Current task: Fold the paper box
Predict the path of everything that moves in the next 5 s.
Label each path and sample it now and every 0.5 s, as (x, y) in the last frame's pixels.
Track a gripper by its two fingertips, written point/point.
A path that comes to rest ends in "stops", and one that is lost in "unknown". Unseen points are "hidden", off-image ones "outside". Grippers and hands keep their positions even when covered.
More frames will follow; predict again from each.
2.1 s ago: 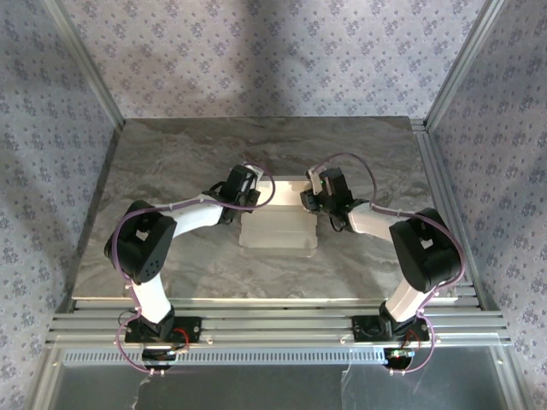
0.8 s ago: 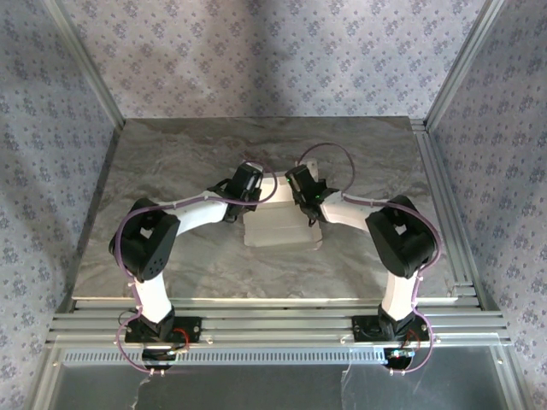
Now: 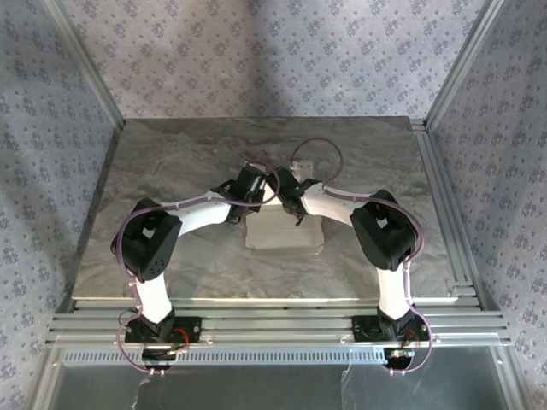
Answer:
white paper box: (283, 214) (283, 215) (283, 215) (283, 215) (282, 215) (281, 215) (282, 204) (282, 198) (282, 198) (282, 201) (277, 203)
robot's left gripper: (250, 193)/(250, 193) (250, 193)/(251, 194) (250, 193)/(251, 194) (251, 193)/(251, 193) (252, 192)/(252, 193) (252, 192)/(253, 192) (245, 200)/(254, 204) (239, 188)/(254, 192) (244, 202)/(257, 201) (250, 209)/(253, 208) (245, 209)/(245, 209)
robot's right gripper: (315, 188)/(316, 188) (315, 191)/(317, 191) (312, 193)/(321, 193) (309, 192)/(322, 191) (317, 183)/(330, 186) (312, 201)/(325, 202) (315, 195)/(323, 196) (316, 187)/(325, 188) (322, 184)/(330, 186) (324, 178)/(333, 180) (328, 182)/(337, 184)

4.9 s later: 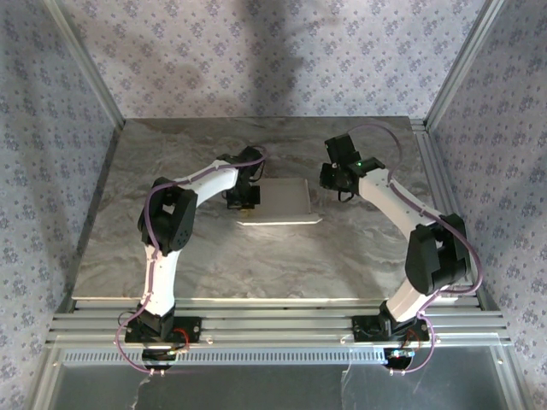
white paper box: (279, 202) (268, 211) (259, 208) (257, 212) (255, 217) (282, 211) (298, 209) (296, 213) (300, 214) stops
robot's left gripper: (248, 209)/(248, 209) (238, 213)/(238, 213) (228, 213)/(229, 213) (229, 213)/(229, 213) (222, 199)/(236, 200) (175, 151)/(192, 143) (193, 177)/(209, 170) (197, 184)/(213, 179) (211, 204)/(224, 202) (235, 201)/(248, 204) (253, 201)/(265, 206)
robot's right gripper: (327, 179)/(336, 181) (297, 193)/(309, 190) (254, 226)/(262, 213) (245, 235)/(251, 225) (246, 226)/(247, 225) (256, 211)/(257, 211) (292, 180)/(293, 180) (299, 183)/(299, 184) (301, 177)/(309, 191) (345, 156)/(368, 161) (336, 182)/(352, 180)

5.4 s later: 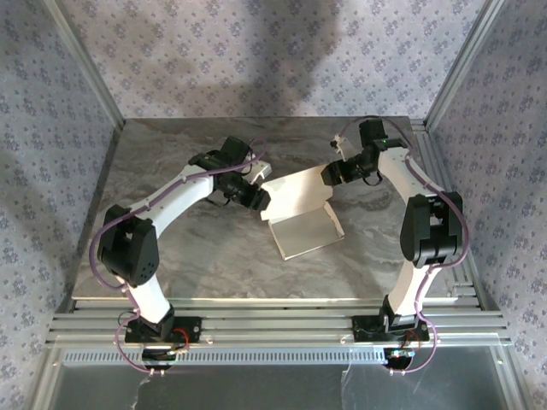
white paper box: (301, 214) (299, 212) (298, 210) (291, 210) (280, 212) (278, 213) (277, 208) (278, 203) (278, 200) (272, 192) (268, 187)
robot's left gripper: (256, 201)/(266, 205) (262, 202)/(269, 205) (263, 200)/(264, 200) (258, 202)/(259, 202) (245, 199)/(245, 199) (247, 200)/(247, 200) (246, 195)/(246, 195) (245, 179)/(250, 182) (238, 181)/(247, 186) (236, 182)/(244, 187) (228, 154)/(235, 157)
robot's right gripper: (322, 179)/(334, 176) (323, 179)/(329, 176) (322, 181)/(325, 180) (320, 179)/(328, 173) (308, 189)/(314, 177) (308, 188)/(310, 184) (306, 180)/(306, 180) (308, 177)/(308, 177) (309, 178)/(309, 178) (307, 179)/(307, 179) (304, 177)/(304, 177)

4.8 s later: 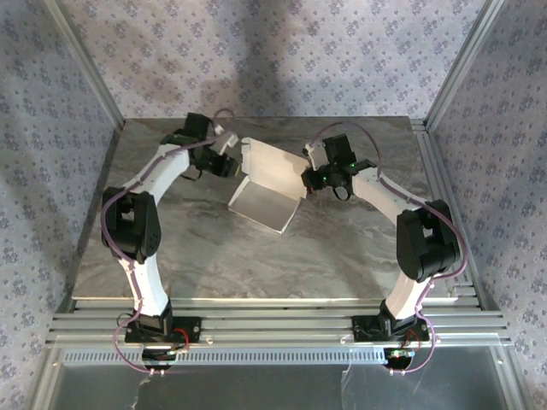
white paper box: (268, 185) (268, 189) (268, 189) (267, 187) (262, 178) (261, 171) (265, 178) (270, 185) (275, 193) (284, 201) (292, 209)
robot's left gripper: (227, 167)/(236, 170) (241, 156)/(247, 159) (241, 159)/(244, 160) (243, 161)/(243, 161) (235, 147)/(235, 147) (235, 145)/(235, 145) (235, 158)/(235, 158) (238, 174)/(238, 174) (243, 182)/(243, 182) (252, 194)/(252, 194) (260, 197)/(260, 197)
robot's right gripper: (304, 179)/(304, 178) (304, 178)/(304, 178) (303, 177)/(303, 177) (302, 172)/(302, 172) (295, 159)/(296, 159) (292, 154)/(293, 154) (292, 163)/(293, 163) (296, 174)/(297, 174) (301, 181)/(302, 181) (301, 189)/(313, 190) (308, 194)/(326, 198)

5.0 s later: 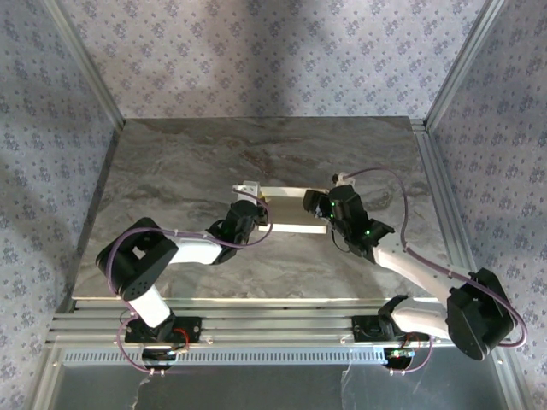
robot's left gripper: (261, 197)/(261, 197) (264, 198)/(264, 198) (266, 201)/(266, 202) (266, 202)/(266, 202) (266, 203)/(267, 204) (251, 227)/(262, 230) (229, 221)/(244, 221) (254, 213)/(266, 204) (272, 222)/(282, 212) (277, 221)/(281, 217) (274, 224)/(279, 220)
robot's right gripper: (308, 194)/(326, 198) (321, 195)/(337, 206) (307, 177)/(314, 198) (302, 181)/(305, 196) (304, 193)/(304, 193) (309, 214)/(309, 214) (314, 217)/(314, 217) (313, 218)/(313, 218) (312, 215)/(312, 215) (313, 214)/(313, 215) (315, 219)/(315, 220)

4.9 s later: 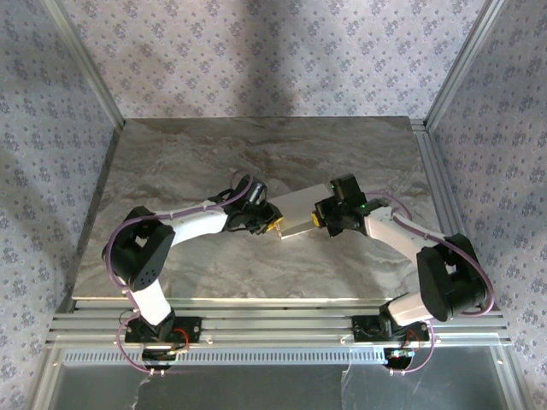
robot's left gripper: (275, 223)/(280, 219) (274, 224)/(278, 220) (273, 225)/(278, 221) (273, 226)/(277, 223) (271, 223)/(275, 221) (270, 224)/(274, 222) (269, 224)/(272, 222) (264, 222)/(272, 220) (254, 207)/(261, 204) (264, 195)/(270, 194) (264, 200)/(268, 199)
robot's right gripper: (314, 218)/(314, 218) (315, 222)/(315, 222) (316, 226)/(316, 227) (318, 214)/(328, 229) (345, 200)/(350, 208) (328, 206)/(340, 214) (332, 215)/(334, 216) (332, 216)/(333, 217) (329, 218)/(332, 219) (328, 209)/(331, 210) (327, 214)/(331, 216)

